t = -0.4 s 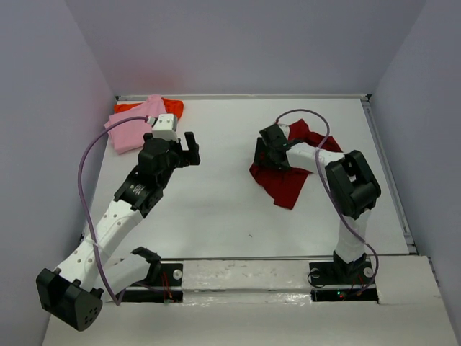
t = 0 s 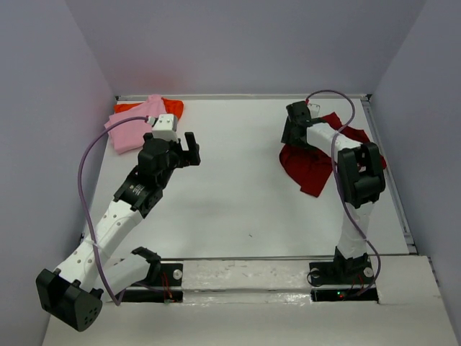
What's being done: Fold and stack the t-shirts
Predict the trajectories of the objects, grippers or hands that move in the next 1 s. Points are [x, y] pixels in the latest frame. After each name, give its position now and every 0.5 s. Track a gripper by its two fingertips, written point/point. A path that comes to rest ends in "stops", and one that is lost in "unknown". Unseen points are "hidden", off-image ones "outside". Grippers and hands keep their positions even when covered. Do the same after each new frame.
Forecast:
robot's right gripper: [291, 142]/[311, 147] [296, 119]/[316, 122] [271, 101]/[296, 100]

